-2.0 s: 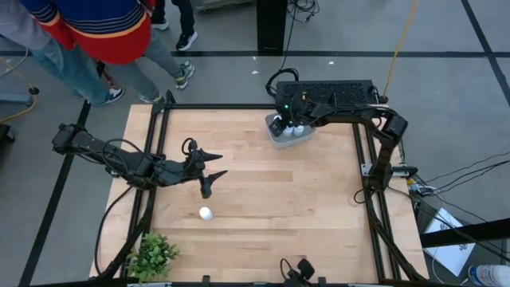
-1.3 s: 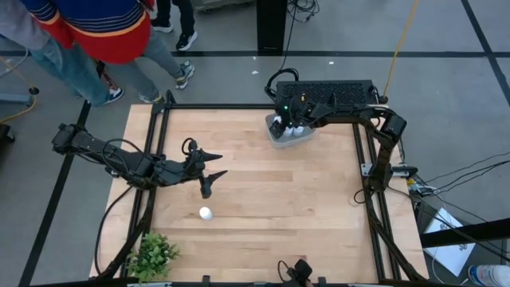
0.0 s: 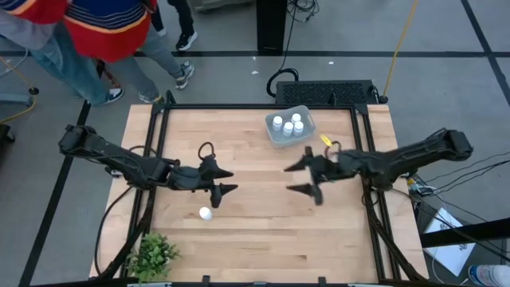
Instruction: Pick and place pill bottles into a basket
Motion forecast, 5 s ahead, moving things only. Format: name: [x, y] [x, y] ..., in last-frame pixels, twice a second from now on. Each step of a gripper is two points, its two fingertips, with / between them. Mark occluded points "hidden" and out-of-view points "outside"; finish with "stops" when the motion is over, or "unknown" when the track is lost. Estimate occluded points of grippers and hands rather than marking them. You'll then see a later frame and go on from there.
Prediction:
white pill bottle: [206, 214] [206, 214] hidden hidden hidden hidden hidden [206, 214] [207, 213] [224, 203] [245, 181]
robot's left gripper: [234, 175]/[238, 186] [218, 187]/[226, 197] [203, 197]/[213, 207] [199, 203]/[209, 213] [198, 202]/[208, 212] [200, 206]/[209, 216] [199, 207]/[209, 216] [199, 207]/[208, 217] [203, 210]/[208, 216] [217, 202]/[222, 208] [242, 178]/[247, 184]
robot's right gripper: [285, 185]/[283, 169] [322, 211]/[312, 193] [327, 212]/[316, 193] stops

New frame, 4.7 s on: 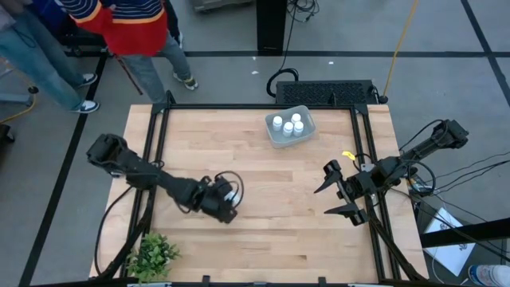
white pill bottle: [232, 198] [253, 170] [265, 129] [270, 107] [282, 111] [285, 126] [284, 128] [283, 130] [282, 131] [282, 132] hidden
robot's left gripper: [227, 194]/[232, 200] [249, 166]/[254, 172] [258, 126]/[263, 132] [265, 100]/[270, 105] [276, 108]/[281, 113] [277, 123]/[282, 129] [275, 124]/[279, 130] [273, 130]/[277, 136] stops
robot's right gripper: [325, 212]/[315, 193] [326, 212]/[317, 192] [330, 209]/[321, 190] [333, 208]/[324, 188] [331, 206]/[323, 186] stops

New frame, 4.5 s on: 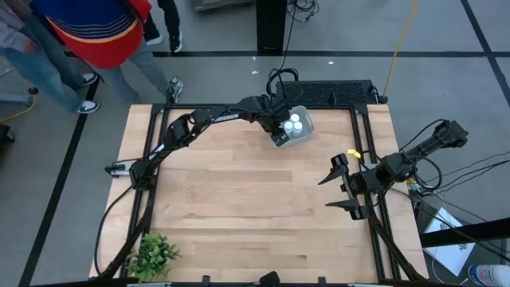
robot's left gripper: [276, 129]/[280, 136] [275, 130]/[280, 137] [270, 126]/[274, 134] [297, 152]/[296, 164] [274, 181]/[271, 194] [235, 192]/[231, 205] [217, 193]/[212, 205] [211, 187]/[205, 198] [204, 184]/[199, 195] [206, 179]/[203, 190] [206, 179]/[203, 190]
robot's right gripper: [327, 204]/[320, 185] [327, 205]/[320, 185] [325, 205]/[318, 186] [316, 198]/[312, 180] [312, 201]/[309, 184] [308, 193]/[307, 178] [311, 188]/[309, 174] [318, 176]/[318, 162] stops

